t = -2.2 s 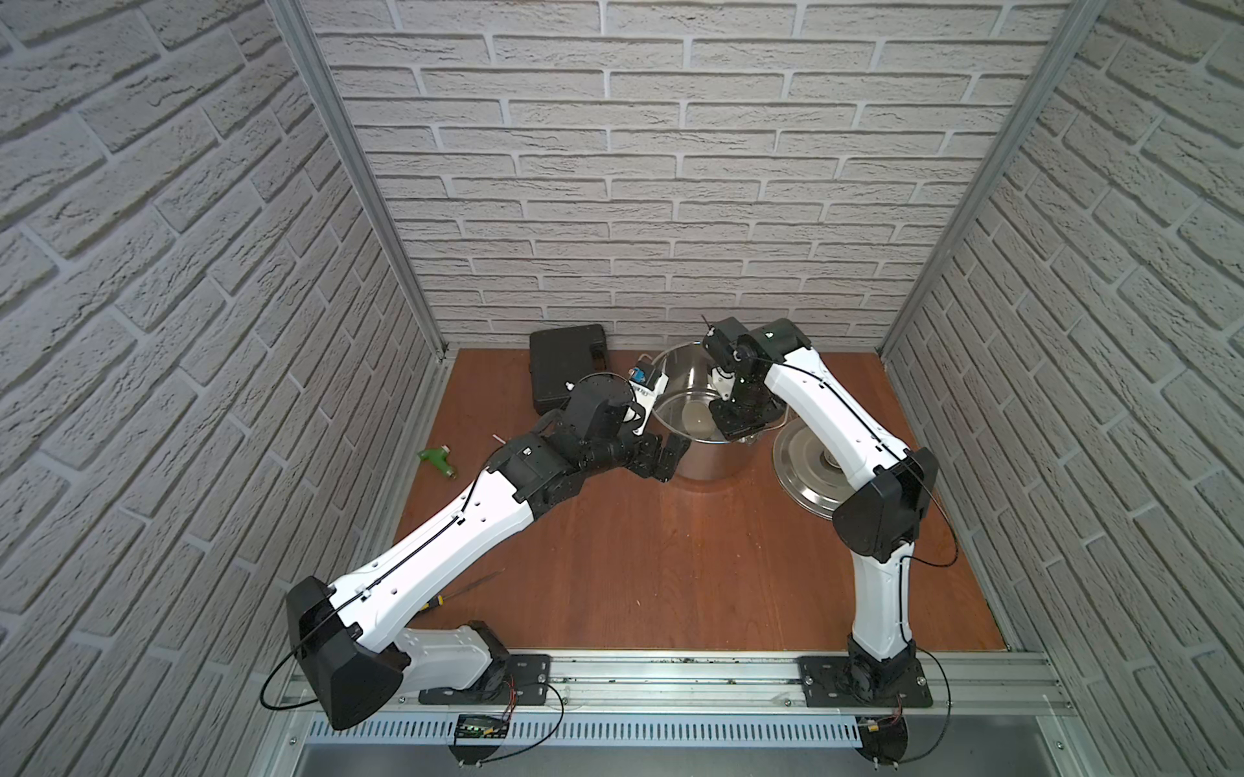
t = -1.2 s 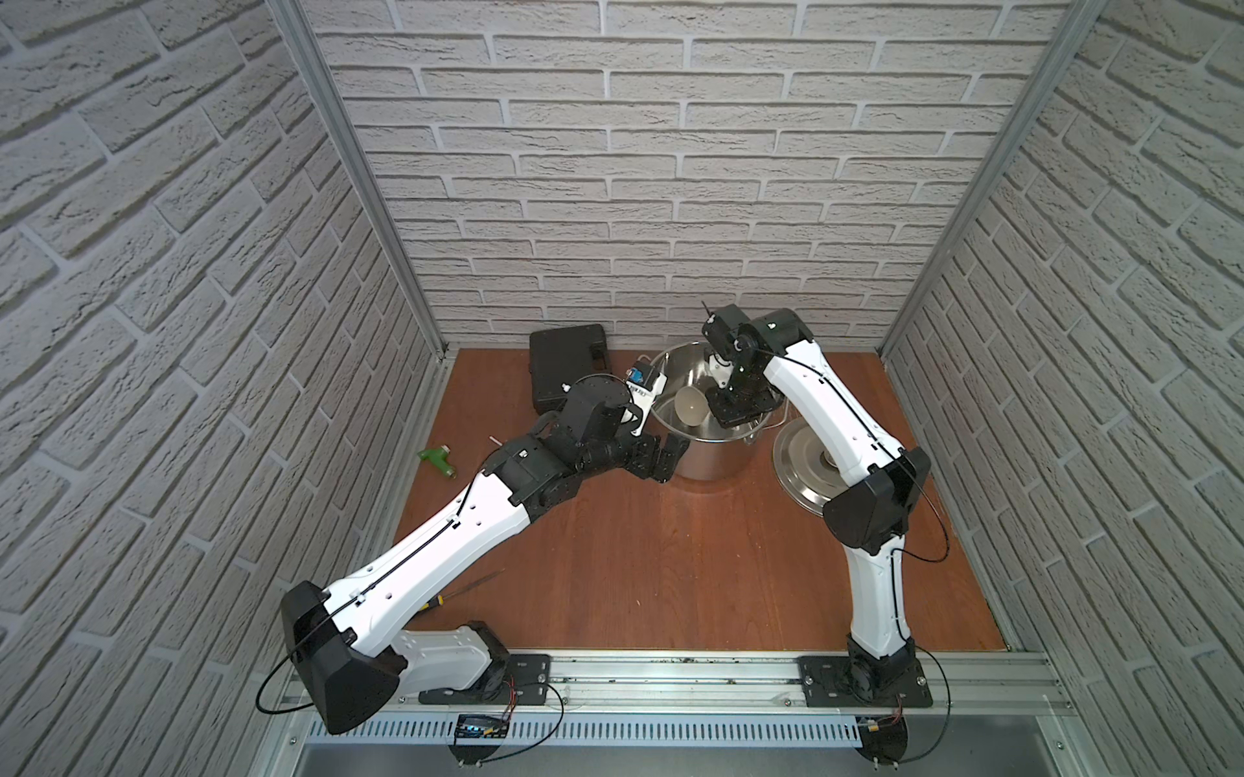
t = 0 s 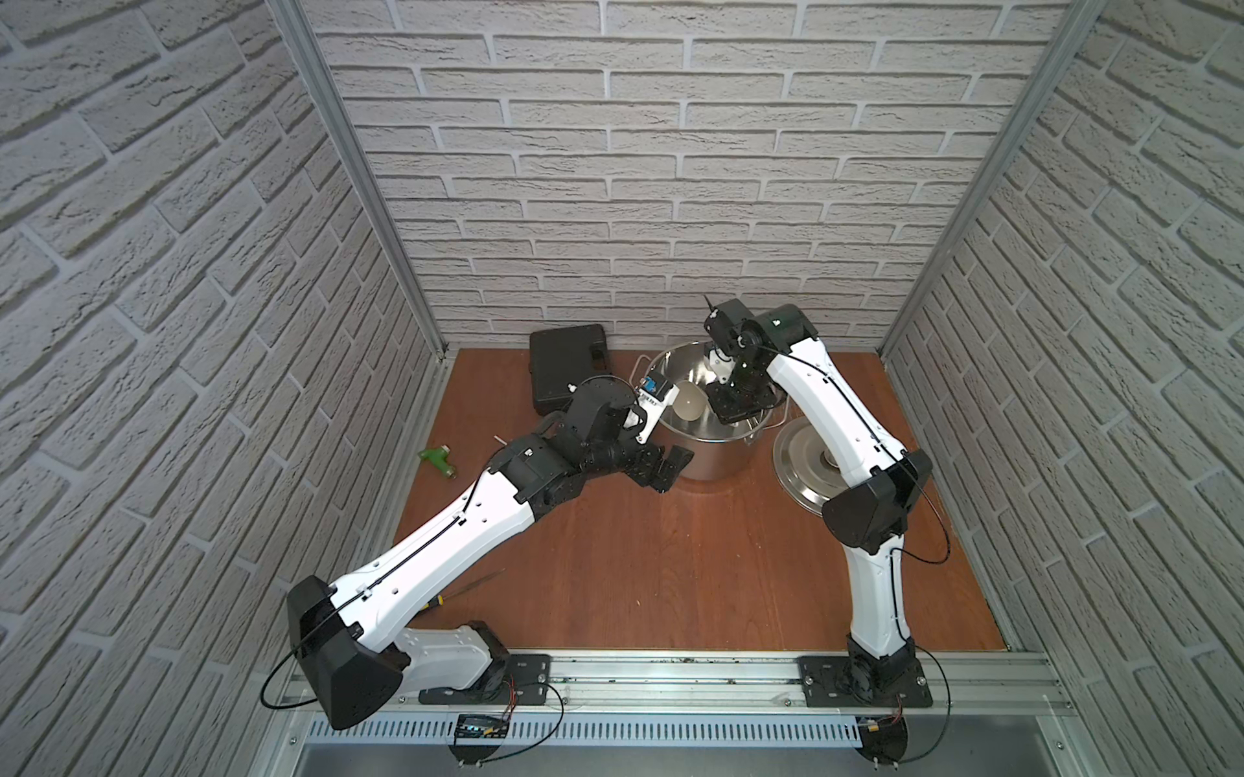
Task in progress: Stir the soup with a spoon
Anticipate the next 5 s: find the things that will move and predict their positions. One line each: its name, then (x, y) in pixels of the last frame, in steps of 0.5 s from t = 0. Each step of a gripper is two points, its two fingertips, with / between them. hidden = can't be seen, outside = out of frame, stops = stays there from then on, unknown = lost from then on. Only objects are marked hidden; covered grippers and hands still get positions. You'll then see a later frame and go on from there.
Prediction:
beige long-handled spoon: (707, 414) (741, 408) (707, 408) (725, 408) (730, 409) (721, 418) (728, 407) (720, 421) (728, 410) (719, 410) (729, 415)
robot's right gripper: (727, 421)/(731, 420) (763, 419)/(767, 418) (726, 417)/(729, 417) (754, 433)/(758, 432) (734, 410)/(737, 409) (747, 435)/(751, 434) (740, 413)/(744, 412) (742, 437)/(745, 436) (754, 412)/(758, 411) (722, 427)/(726, 426) (761, 425)/(764, 424)

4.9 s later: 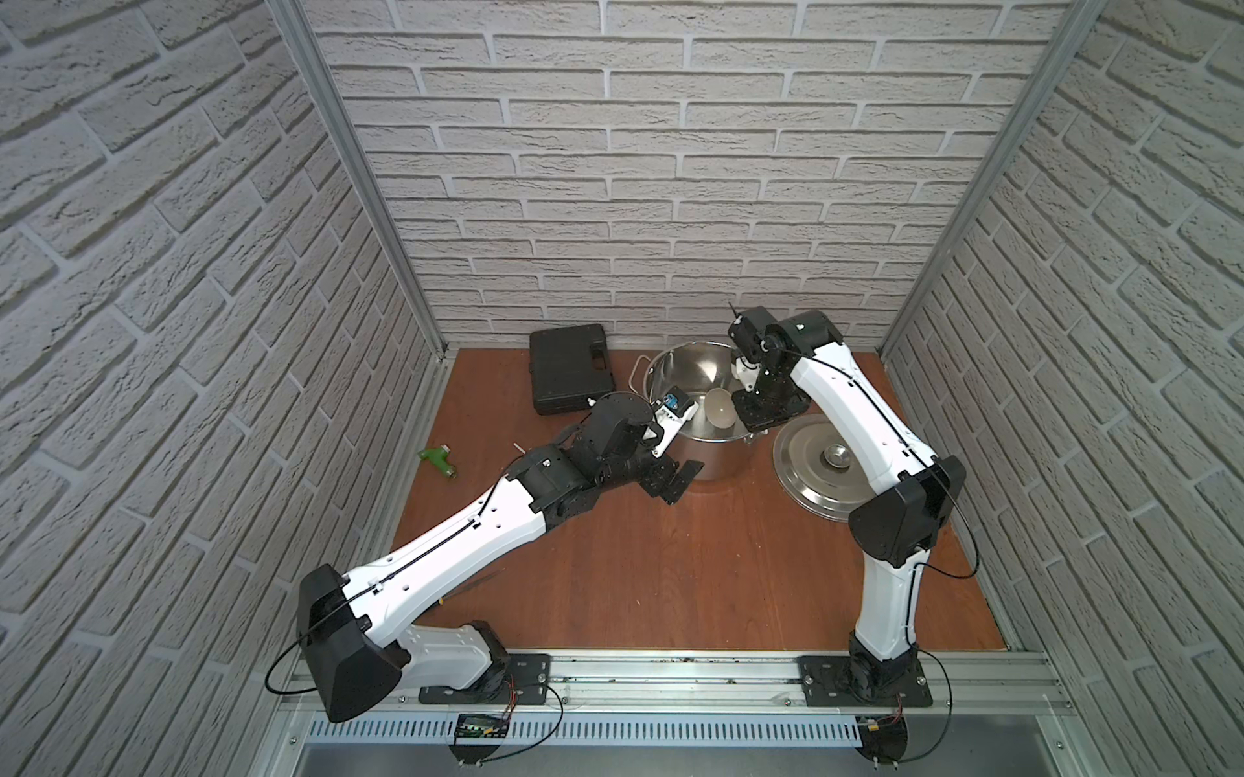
beige long-handled spoon: (733, 418) (713, 404) (715, 422) (739, 404) (734, 387) (647, 463) (576, 492) (581, 501) stops
robot's left gripper: (659, 427)/(700, 466) (658, 429)/(699, 467) (657, 428)/(698, 466) (651, 424)/(695, 460) (613, 408)/(667, 434) (555, 409)/(615, 420) (549, 419)/(609, 428) (551, 435)/(609, 447) (521, 437)/(582, 450) (454, 468)/(508, 465) (475, 466)/(522, 464)
robot's right gripper: (756, 430)/(759, 429) (732, 412)/(735, 411) (735, 438)/(739, 437) (766, 416)/(770, 415) (783, 424)/(787, 423) (680, 531)/(683, 531) (590, 523)/(593, 523) (603, 550)/(639, 544) (698, 456)/(751, 441) (803, 431)/(855, 432) (785, 456)/(830, 453)

